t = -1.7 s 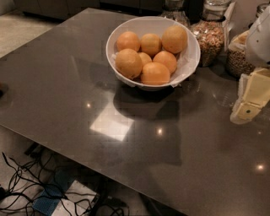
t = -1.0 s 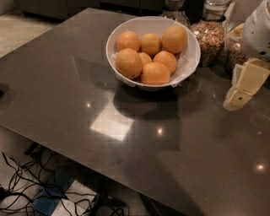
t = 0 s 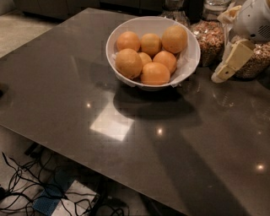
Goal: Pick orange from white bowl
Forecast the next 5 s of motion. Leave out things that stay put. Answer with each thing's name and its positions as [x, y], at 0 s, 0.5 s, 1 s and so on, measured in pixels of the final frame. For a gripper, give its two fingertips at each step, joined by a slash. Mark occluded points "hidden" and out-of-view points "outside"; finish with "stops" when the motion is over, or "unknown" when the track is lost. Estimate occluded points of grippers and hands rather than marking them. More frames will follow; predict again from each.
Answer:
robot gripper: [215, 79]/[219, 19] [211, 76]/[212, 16] [207, 71]/[207, 12] [204, 65]/[202, 8] [200, 59]/[198, 3] [197, 54]/[191, 1] [194, 53]/[184, 1] [187, 53]/[177, 6] [181, 55]/[171, 13] [178, 57]/[166, 17] [176, 59]/[163, 20]

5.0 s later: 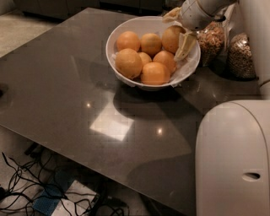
orange: [175, 39] [175, 39] [175, 39] [174, 40] [174, 40] [174, 39] [175, 36] [176, 33] [178, 34] [179, 35] [179, 38]
robot gripper: [176, 59]/[163, 20] [176, 59]/[163, 21] [175, 59]/[163, 23] [175, 59]/[164, 27] [175, 59]/[165, 30] [174, 55]/[164, 29] [176, 50]/[165, 25] [176, 48]/[165, 22] [177, 49]/[168, 23] [177, 49]/[171, 23] [174, 52]/[173, 24]

